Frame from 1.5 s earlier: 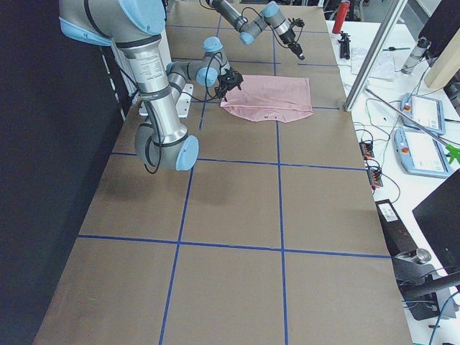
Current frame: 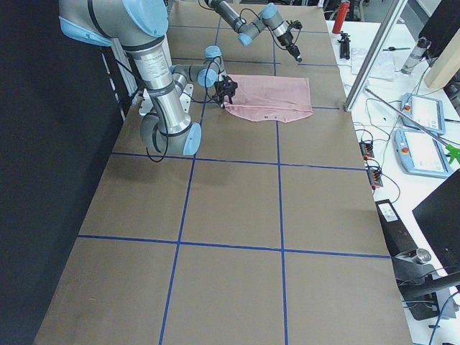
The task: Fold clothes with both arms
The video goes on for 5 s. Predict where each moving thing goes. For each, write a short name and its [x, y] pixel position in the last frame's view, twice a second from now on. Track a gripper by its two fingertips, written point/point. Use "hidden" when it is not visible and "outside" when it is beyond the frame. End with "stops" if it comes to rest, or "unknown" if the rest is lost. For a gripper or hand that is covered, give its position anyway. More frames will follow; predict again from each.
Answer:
robot's left gripper: [298, 62]/[301, 63] [298, 62]/[301, 63] [290, 62]/[293, 63] [254, 63]/[258, 63] [228, 75]/[232, 77] [220, 76]/[224, 79] [219, 77]/[223, 80] stops

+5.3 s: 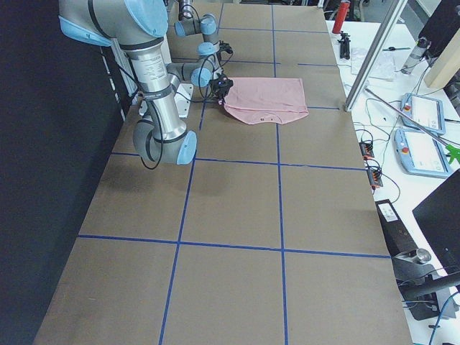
pink shirt: [265, 99] [263, 101] [261, 103] [268, 103] [273, 103] [274, 105] [275, 105] stops
robot's left gripper: [220, 81]/[220, 81] [218, 73]/[218, 73] [232, 64]/[232, 64] [259, 61]/[259, 61] [269, 65]/[269, 65] [278, 69]/[278, 69] [302, 65]/[305, 67] [295, 55]/[298, 60] [289, 24]/[287, 29] outside outside
robot's right gripper: [224, 104]/[223, 104] [219, 100]/[219, 100] [232, 91]/[231, 92] [271, 91]/[270, 92] [287, 92]/[286, 93] [291, 99]/[290, 99] [309, 103]/[304, 108] [315, 110]/[303, 122] [320, 139]/[312, 155] [313, 184]/[313, 208] [284, 210]/[289, 236]

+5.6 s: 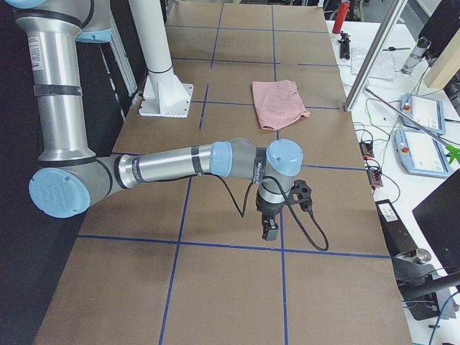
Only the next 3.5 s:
robot's right gripper: [260, 210]/[265, 235] [259, 208]/[264, 234] [258, 212]/[262, 238] [258, 217]/[263, 243] [254, 219]/[259, 245] [255, 220]/[261, 245] [254, 218]/[260, 243] [252, 217]/[258, 242]

